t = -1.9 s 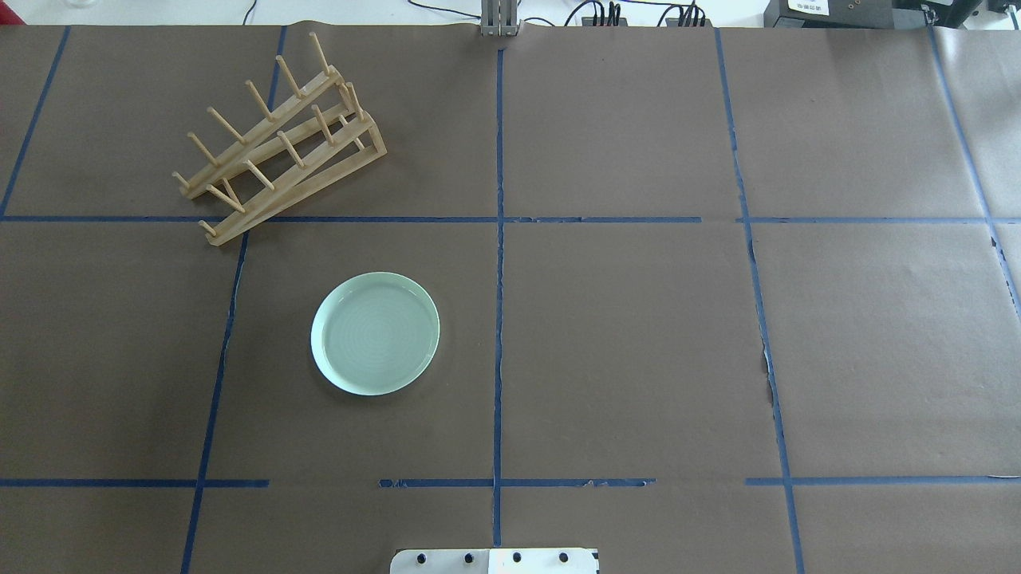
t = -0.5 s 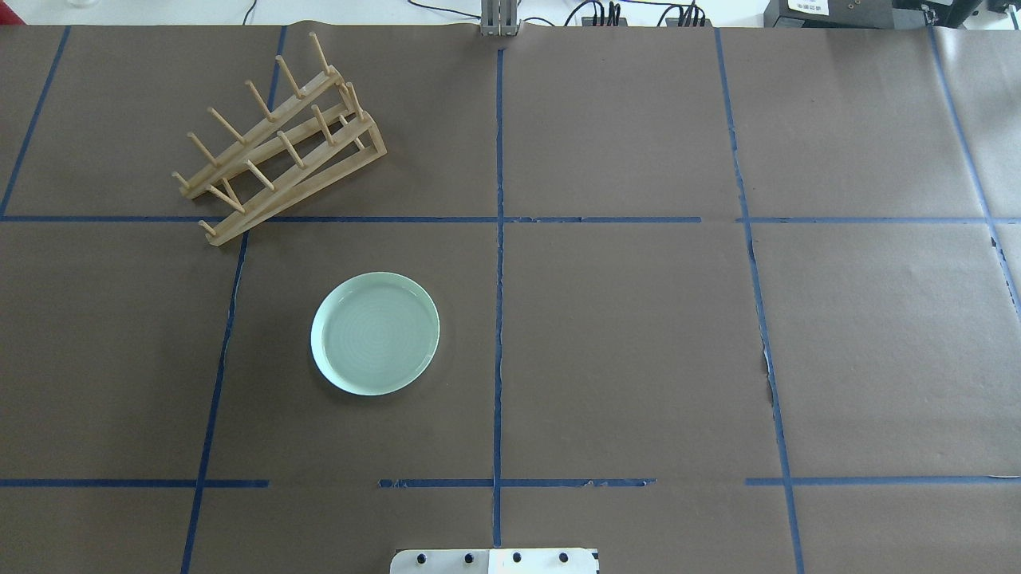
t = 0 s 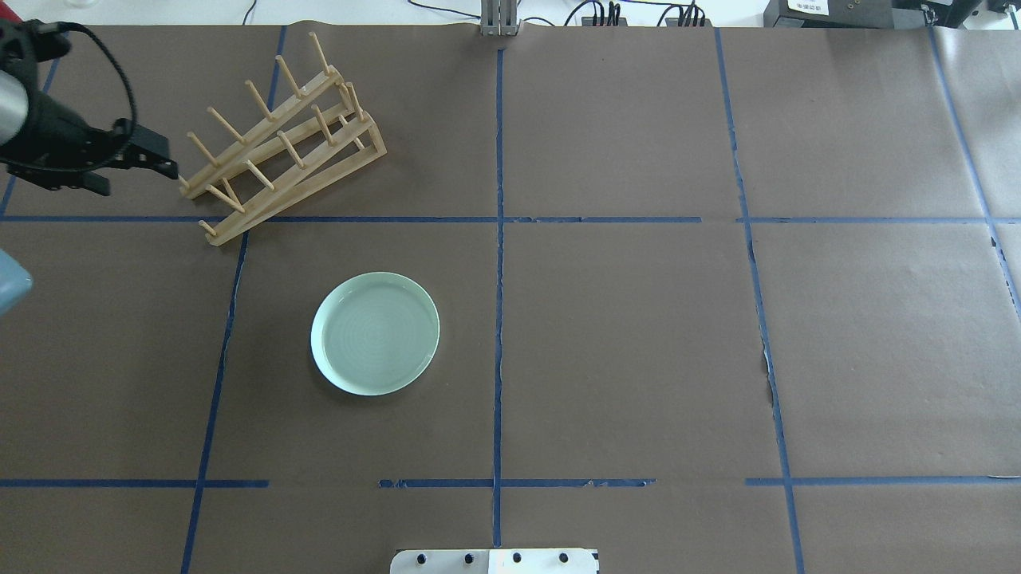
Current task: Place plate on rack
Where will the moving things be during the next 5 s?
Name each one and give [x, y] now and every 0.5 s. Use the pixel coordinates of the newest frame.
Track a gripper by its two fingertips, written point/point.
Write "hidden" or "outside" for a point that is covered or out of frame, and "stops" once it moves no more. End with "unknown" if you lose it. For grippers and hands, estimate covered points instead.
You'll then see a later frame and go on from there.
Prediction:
pale green plate: [375, 333] [375, 333] [375, 333] [375, 333] [375, 333] [375, 333] [374, 331] [384, 316] [399, 220] [308, 85] [248, 29]
robot's left gripper: [110, 188]/[174, 174] [304, 240]/[366, 220] [366, 295]/[425, 279] [394, 304]/[450, 290] [396, 304]/[451, 292] [407, 309]/[445, 301] [424, 306]/[434, 304] [441, 298]/[443, 297] [450, 180]/[452, 180] [342, 29]/[344, 27] outside

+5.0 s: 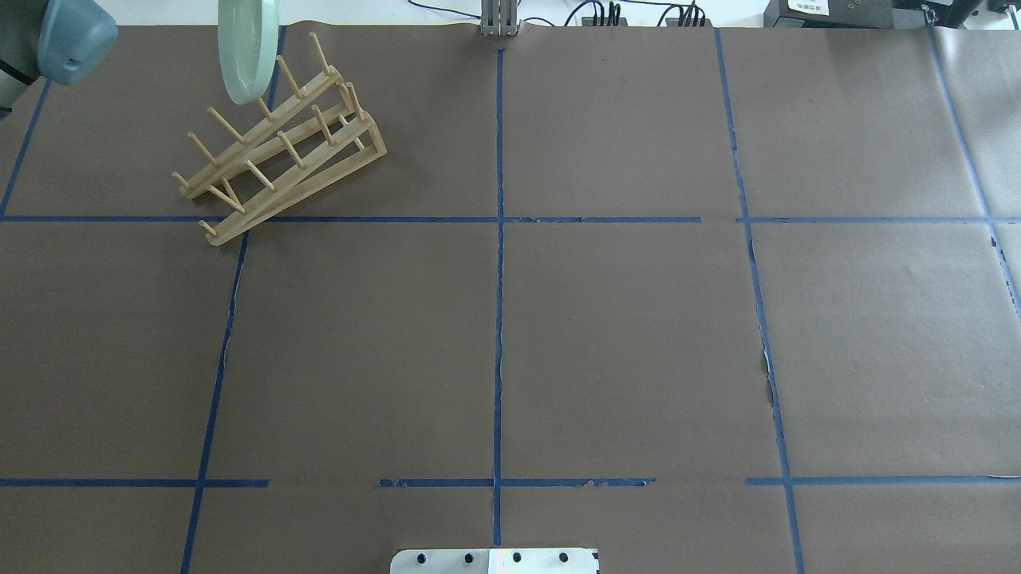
pale green plate: [247, 30] [273, 0] [301, 1] [300, 12] [303, 30] [310, 53] [316, 63] stops
robot's left gripper: outside outside outside outside outside [309, 5]/[309, 3] [315, 29]/[316, 26] [301, 52]/[316, 20] [250, 81]/[294, 44] [109, 113]/[173, 110] outside

